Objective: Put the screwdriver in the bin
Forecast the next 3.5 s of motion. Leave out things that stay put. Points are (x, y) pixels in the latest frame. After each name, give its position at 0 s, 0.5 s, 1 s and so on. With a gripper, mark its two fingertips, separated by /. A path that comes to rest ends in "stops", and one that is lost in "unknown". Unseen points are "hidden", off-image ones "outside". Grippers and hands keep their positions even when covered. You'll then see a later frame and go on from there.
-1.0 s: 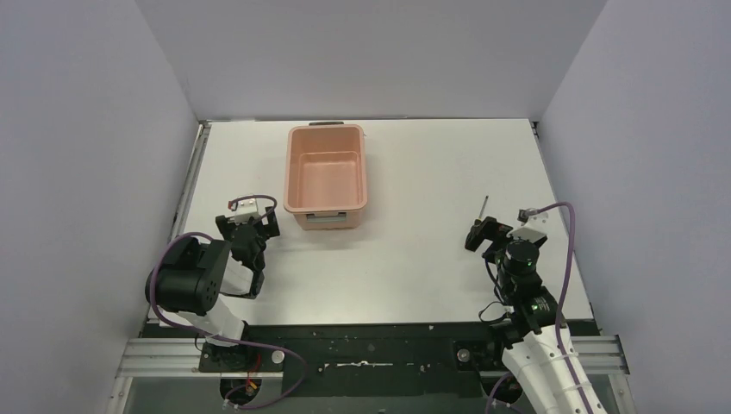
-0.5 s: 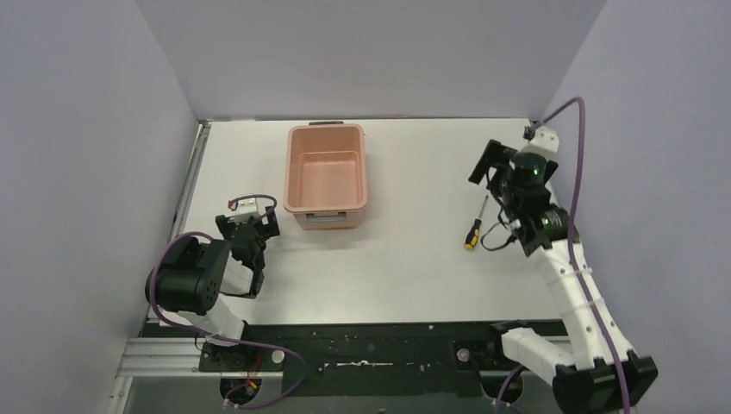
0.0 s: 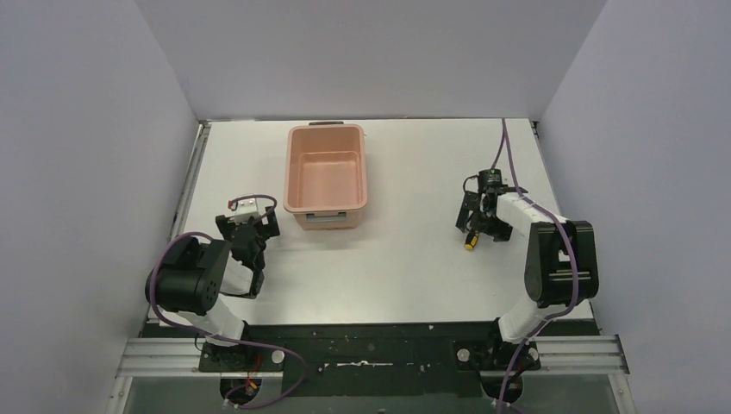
yellow and black screwdriver: (476, 223) (477, 221) (491, 139) (343, 133) hidden (332, 196) stops
right gripper: (461, 228)/(500, 238) (473, 224)/(482, 227) (484, 145)/(494, 148) (338, 152)/(348, 153) (329, 188)/(339, 188) (317, 198)/(344, 196) (313, 167)/(365, 161) (397, 171)/(452, 173)

